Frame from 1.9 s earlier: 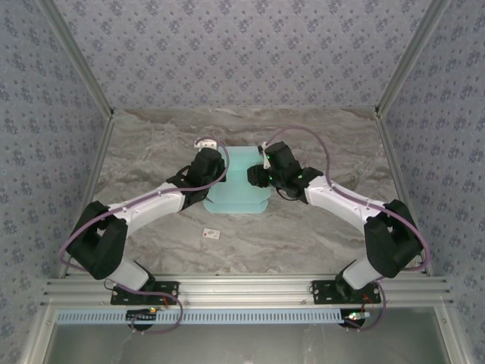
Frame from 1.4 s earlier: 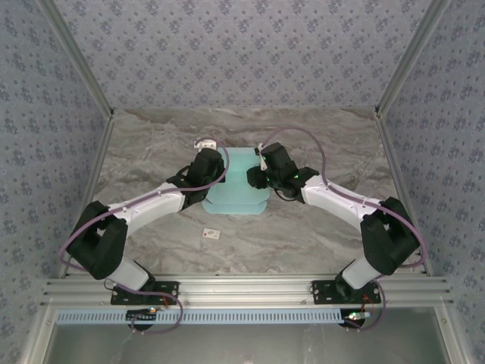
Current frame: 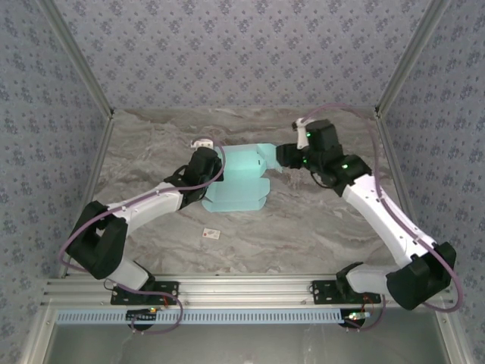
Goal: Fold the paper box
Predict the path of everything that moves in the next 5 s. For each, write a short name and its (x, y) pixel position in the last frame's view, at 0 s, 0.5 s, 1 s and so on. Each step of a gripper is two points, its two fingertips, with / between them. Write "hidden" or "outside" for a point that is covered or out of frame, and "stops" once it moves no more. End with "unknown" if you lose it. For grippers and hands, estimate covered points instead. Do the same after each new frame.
robot's right gripper: (279, 151)/(295, 149) (297, 154)/(310, 155) (279, 162)/(290, 161) (272, 164)/(282, 161) (266, 162)/(275, 158) (257, 163)/(266, 158) (256, 162)/(263, 158) (258, 155)/(261, 154) (262, 154)/(264, 153) (264, 154)/(266, 153) (266, 152)/(268, 151)

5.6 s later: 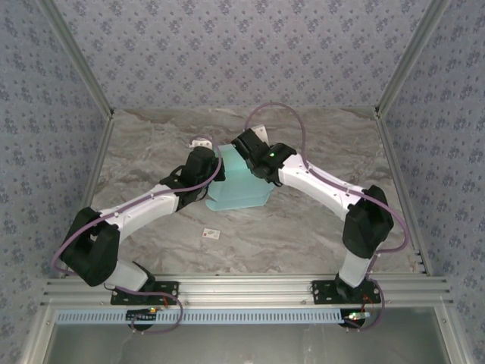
mint green paper box: (239, 177) (239, 177) (239, 177) (240, 177) (242, 177) (243, 178) (246, 180) (245, 180) (240, 180) (234, 180) (228, 180)
robot's left gripper: (218, 161)/(219, 161) (218, 162)/(219, 161) (218, 162)/(219, 161) (219, 162)/(220, 162) (219, 162)/(220, 162) (221, 162)/(223, 162) (224, 164)/(225, 164) (223, 164)/(224, 164) (220, 165)/(221, 165) (214, 164)/(216, 164) (210, 168)/(211, 168)
robot's right gripper: (259, 157)/(272, 153) (252, 160)/(270, 154) (259, 158)/(272, 155) (259, 156)/(269, 154) (262, 155)/(267, 154) (266, 153)/(268, 153) (269, 153)/(272, 153) (267, 154)/(270, 153) (258, 161)/(274, 156) (253, 155)/(274, 149) (267, 148)/(289, 142)

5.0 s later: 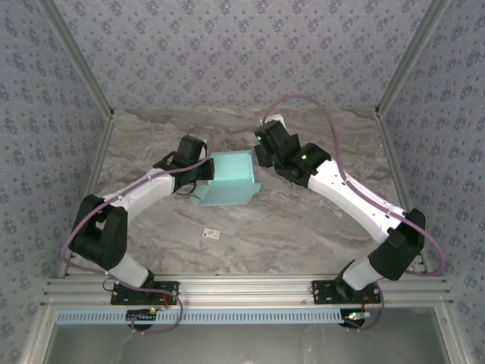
mint green paper box: (228, 180) (231, 183) (235, 182) (238, 181) (240, 181) (239, 181) (237, 182) (229, 185) (230, 187) (238, 183) (246, 179)
robot's left gripper: (209, 168)/(211, 168) (215, 179)/(217, 179) (219, 178)/(220, 178) (221, 175)/(224, 176) (221, 150)/(230, 152) (192, 146)/(204, 146) (176, 164)/(188, 162) (168, 170)/(182, 165) (175, 180)/(187, 175) (204, 182)/(215, 178) (238, 158)/(248, 156)
robot's right gripper: (265, 149)/(287, 143) (276, 163)/(296, 159) (285, 173)/(306, 170) (288, 175)/(308, 172) (290, 175)/(311, 172) (277, 177)/(294, 175) (264, 193)/(279, 192) (227, 206)/(239, 203) (247, 192)/(261, 191) (264, 194)/(278, 194) (271, 210)/(280, 210)

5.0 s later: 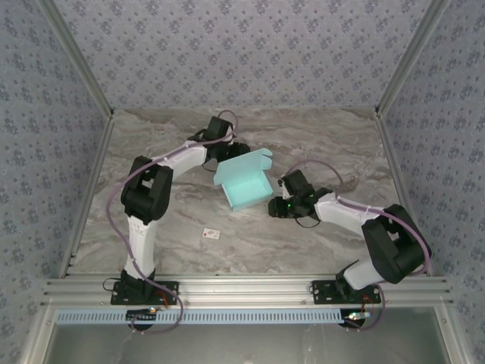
small white printed card: (211, 234) (211, 234) hidden hidden hidden hidden hidden hidden hidden (246, 188) (245, 188)
robot's left gripper: (238, 158)/(248, 156) (196, 148)/(209, 143) (160, 151)/(174, 145) (157, 155)/(172, 148) (160, 160)/(174, 153) (172, 166)/(186, 160) (171, 166)/(185, 160) (172, 169)/(186, 163) (173, 170)/(187, 164) (175, 175)/(189, 169) (167, 174)/(188, 167)
robot's right gripper: (271, 210)/(280, 210) (232, 222)/(245, 214) (206, 239)/(214, 223) (209, 239)/(213, 229) (220, 226)/(223, 220) (247, 199)/(251, 194) (242, 190)/(246, 184) (243, 189)/(248, 182) (243, 189)/(250, 180) (255, 195)/(267, 183) (262, 191)/(279, 186)

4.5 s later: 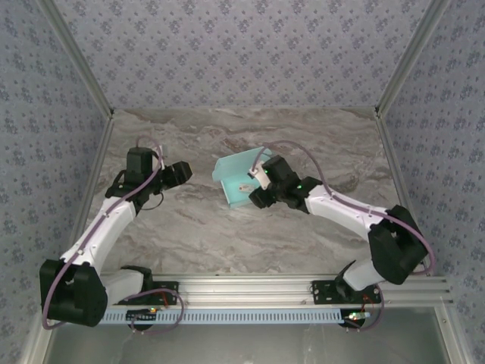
robot's left gripper: (175, 175)/(189, 169) (167, 174)/(188, 167) (167, 179)/(188, 169) (185, 183)/(205, 178) (193, 176)/(214, 180) (198, 175)/(213, 182) (206, 166)/(215, 172) (212, 168)/(214, 169) stops
robot's right gripper: (254, 194)/(267, 183) (262, 190)/(279, 186) (252, 194)/(266, 191) (258, 186)/(274, 181) (272, 168)/(288, 161) (262, 168)/(272, 160) (260, 168)/(267, 162) (259, 168)/(262, 165) (259, 165)/(260, 165) (258, 162)/(259, 162) (257, 160)/(257, 160)

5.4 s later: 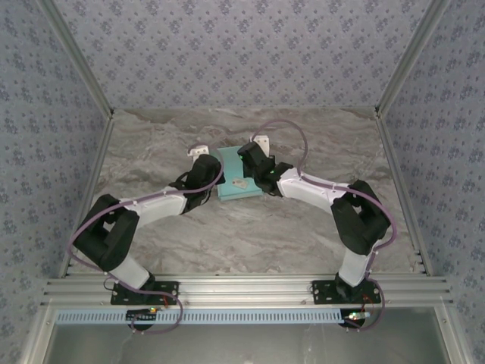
mint green paper box: (239, 172) (244, 171) (248, 174) (248, 178) (248, 181) (247, 184) (246, 187) (246, 190) (246, 188) (246, 184) (246, 182)
small white printed card: (239, 183) (245, 181) (247, 185) (246, 187) (245, 190) (243, 192) (242, 194) (243, 195) (244, 193) (246, 190) (246, 189)
robot's left gripper: (214, 166)/(214, 166) (221, 163)/(221, 163) (226, 167)/(226, 167) (226, 170)/(226, 170) (226, 173)/(226, 173) (225, 177)/(225, 177) (224, 179)/(224, 179) (222, 182)/(224, 182) (217, 184)/(224, 184) (205, 188)/(222, 188) (201, 184)/(219, 185)
robot's right gripper: (257, 160)/(257, 160) (263, 158)/(264, 158) (268, 164)/(269, 164) (269, 168)/(269, 168) (269, 172)/(270, 172) (268, 177)/(269, 177) (268, 181)/(268, 181) (267, 184)/(268, 184) (268, 185)/(268, 185) (272, 184)/(272, 185) (273, 182)/(274, 183)

